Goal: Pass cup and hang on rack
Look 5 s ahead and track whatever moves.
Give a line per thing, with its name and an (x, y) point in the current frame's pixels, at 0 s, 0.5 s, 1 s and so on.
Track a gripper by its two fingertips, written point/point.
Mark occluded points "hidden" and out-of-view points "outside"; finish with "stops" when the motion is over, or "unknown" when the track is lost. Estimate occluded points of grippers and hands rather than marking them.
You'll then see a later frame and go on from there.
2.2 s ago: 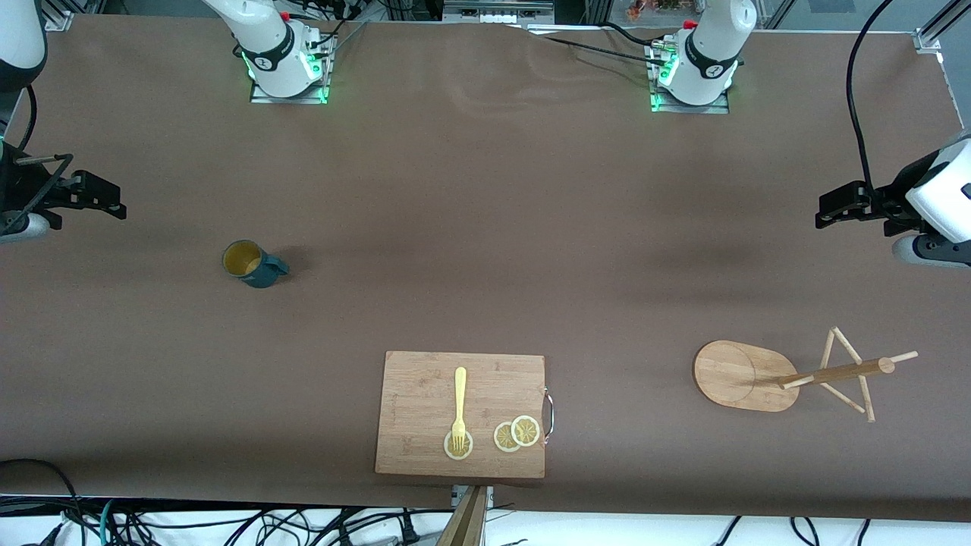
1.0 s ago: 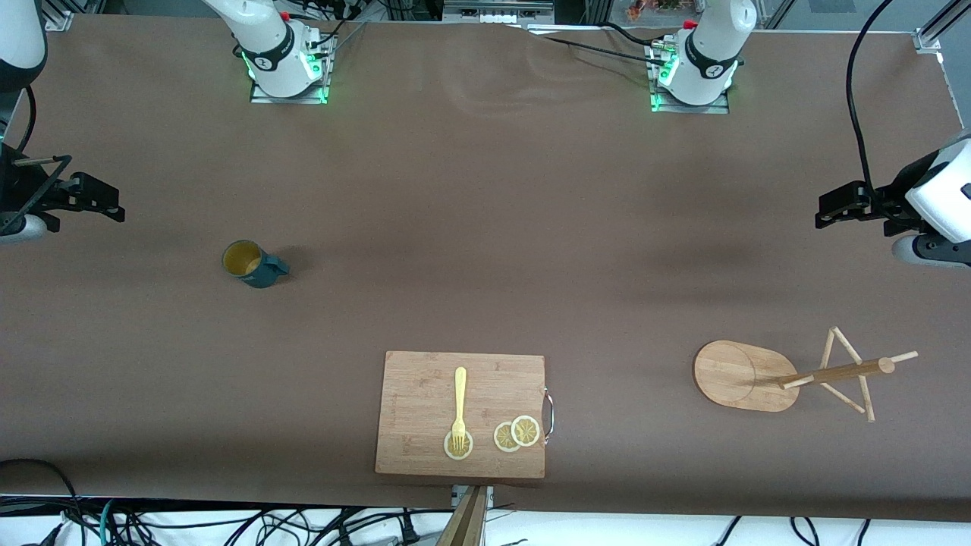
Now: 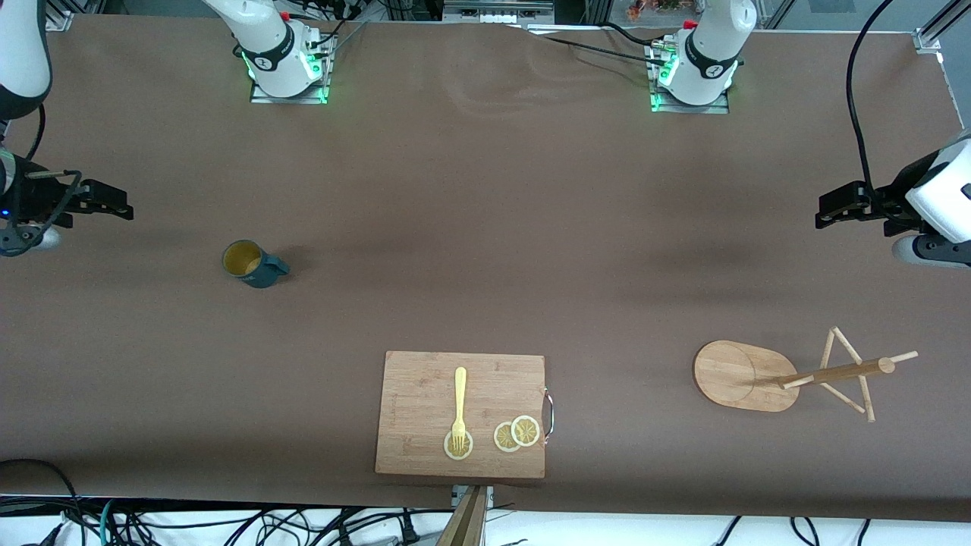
teal mug with yellow interior: (253, 264) (253, 264) (253, 264) (253, 264) (253, 264) (255, 263) (286, 255) (352, 239) (419, 223) (493, 223) (516, 233)
robot's right gripper: (74, 221)/(129, 214) (131, 251)/(182, 241) (178, 263)/(223, 254) (199, 264)/(241, 257) (211, 260)/(243, 255) (228, 259)/(231, 259) (226, 260)/(228, 260) (257, 250)/(259, 250) (379, 218)/(381, 218) (477, 215)/(479, 216) (495, 225)/(497, 226)

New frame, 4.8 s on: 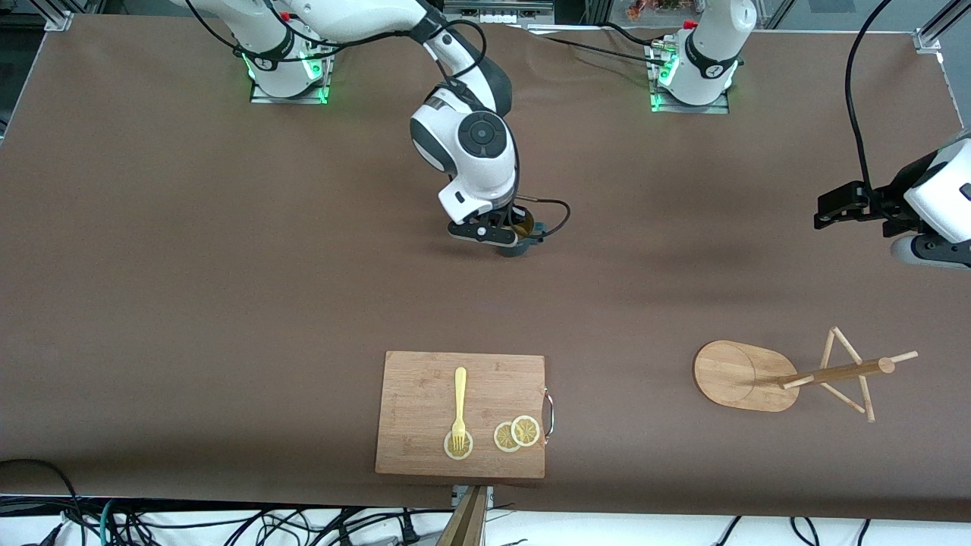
robot's left gripper: (818, 222)/(880, 229) (822, 225)/(884, 231) (816, 225)/(878, 232) (755, 212)/(805, 232) (710, 202)/(739, 242) (670, 216)/(686, 259) (633, 224)/(643, 267) (612, 226)/(623, 268) (581, 226)/(588, 265) (555, 223)/(562, 260) (545, 220)/(552, 257)
robot's right gripper: (494, 225)/(496, 225) (488, 226)/(504, 228) (475, 224)/(517, 231) (409, 220)/(458, 227) (240, 197)/(298, 196) (92, 177)/(146, 168) (105, 142)/(156, 135) (125, 141)/(174, 131) (141, 176)/(190, 166) (140, 203)/(190, 195) (107, 201)/(163, 200)

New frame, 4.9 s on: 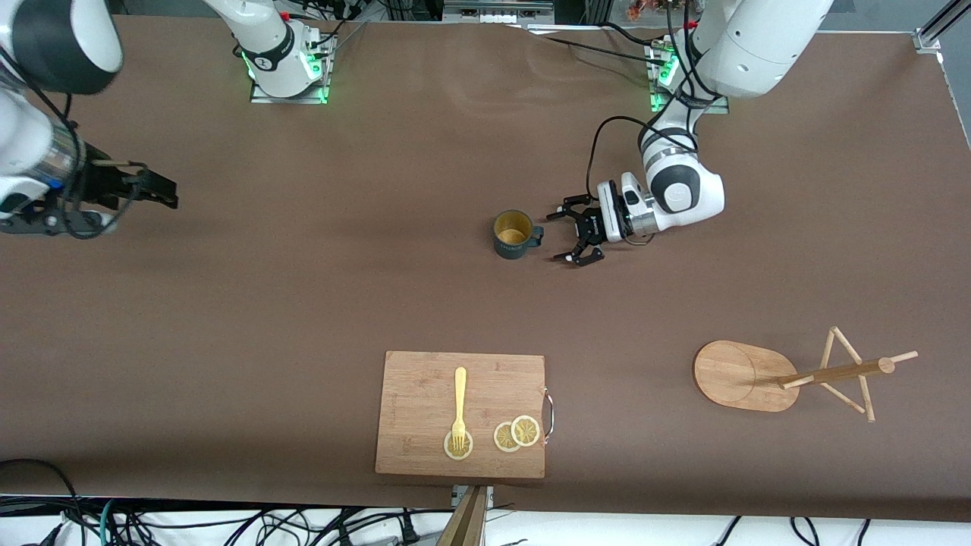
teal mug with yellow interior: (516, 235) (516, 235) (516, 235) (517, 237) (529, 245) (563, 251) (621, 241) (693, 234) (752, 238) (772, 256) (789, 273)
robot's left gripper: (548, 221)/(555, 258) (535, 222)/(541, 258) (532, 220)/(537, 256) (529, 233)/(531, 244) (539, 245)/(541, 253) (580, 249)/(583, 259) (639, 225)/(641, 234) (724, 202)/(725, 210) (766, 216)/(766, 222) (786, 234)/(783, 236) (803, 249)/(797, 250)
robot's right gripper: (120, 204)/(174, 203) (77, 184)/(132, 186) (21, 153)/(87, 158) (47, 172)/(107, 174) (50, 182)/(112, 183) (59, 189)/(119, 190) (67, 191)/(127, 191) (87, 199)/(147, 196) (94, 201)/(153, 198) (113, 223)/(171, 219) (121, 235)/(179, 229)

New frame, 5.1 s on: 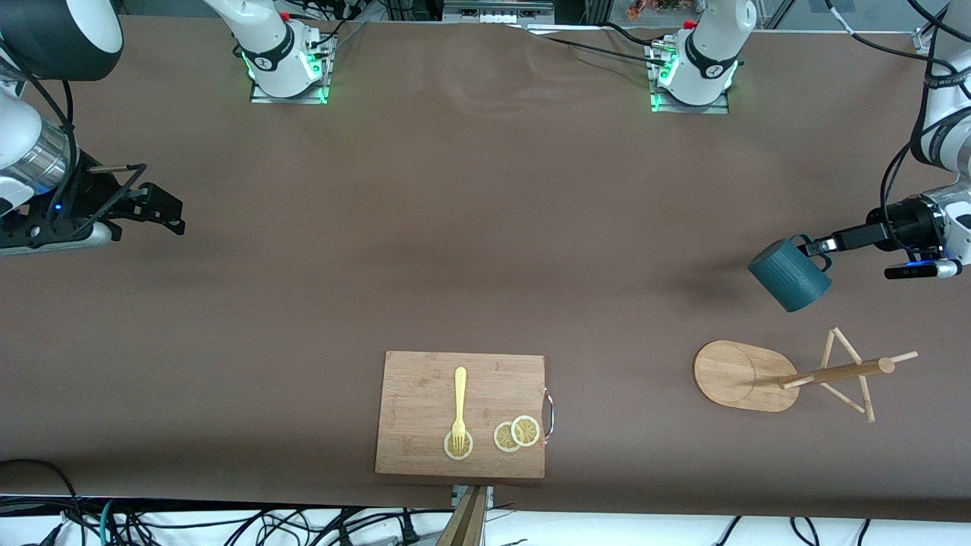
teal mug with yellow interior: (790, 275) (804, 290) (816, 300) (823, 316) (823, 324) (822, 329) (826, 332) stops
robot's left gripper: (804, 251)/(798, 252) (818, 266)/(811, 267) (830, 277)/(821, 277) (835, 291)/(825, 292) (834, 300)/(824, 300) (833, 305)/(823, 305) (838, 307)/(828, 307) (841, 310)/(831, 310) (841, 313)/(831, 313) (855, 312)/(827, 312) (861, 281)/(820, 279)

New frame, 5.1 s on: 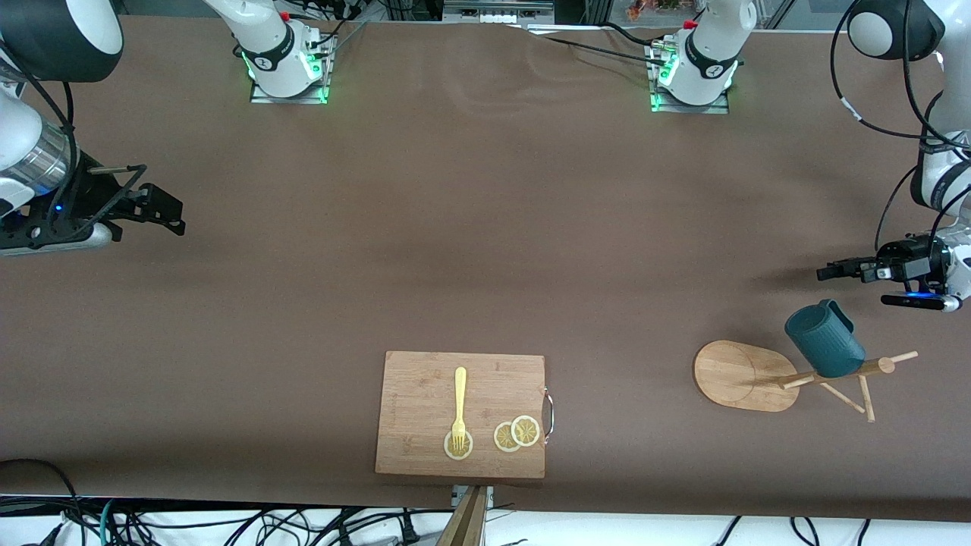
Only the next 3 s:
robot's left gripper: (860, 277)/(819, 275) (839, 226)/(822, 223) (843, 208)/(860, 215) (823, 224)/(869, 233) (851, 213)/(910, 227) (833, 201)/(897, 211) (810, 200)/(873, 211)
robot's right gripper: (122, 235)/(179, 230) (126, 228)/(181, 224) (81, 167)/(141, 166) (70, 166)/(129, 167) (63, 172)/(123, 173) (72, 170)/(132, 169) (74, 169)/(134, 169)

